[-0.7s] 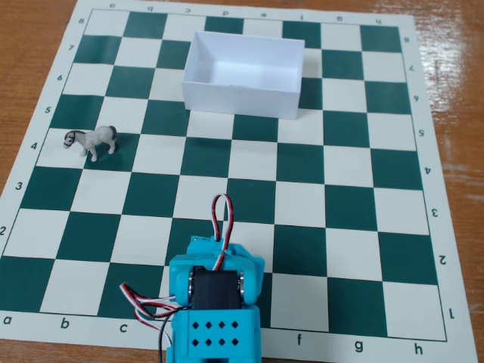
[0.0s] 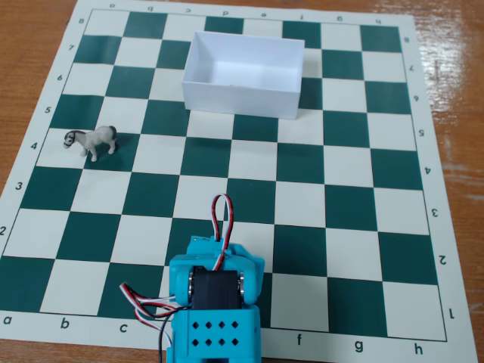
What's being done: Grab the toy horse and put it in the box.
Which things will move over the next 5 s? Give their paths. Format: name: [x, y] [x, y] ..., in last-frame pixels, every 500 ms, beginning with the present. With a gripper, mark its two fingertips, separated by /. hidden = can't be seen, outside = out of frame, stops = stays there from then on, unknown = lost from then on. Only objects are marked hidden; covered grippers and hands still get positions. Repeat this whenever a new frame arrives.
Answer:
gripper: outside outside outside outside [198, 275]/[213, 254] [152, 246]/[168, 222] [144, 236]/[157, 213] [141, 233]/[153, 214] [140, 231]/[141, 229] [150, 174]/[150, 171] [236, 79]/[237, 75]

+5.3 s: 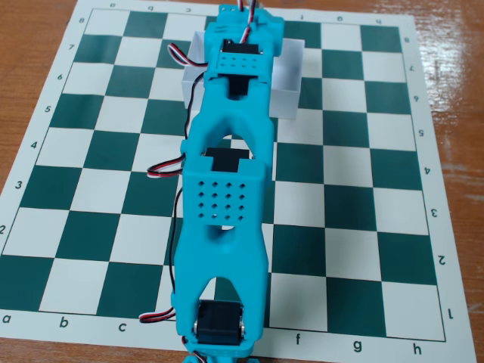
gripper: [242, 76]/[242, 73] [242, 77]/[243, 67] [242, 75]/[244, 60] [229, 173]/[229, 173] [218, 341]/[218, 341] outside outside stops

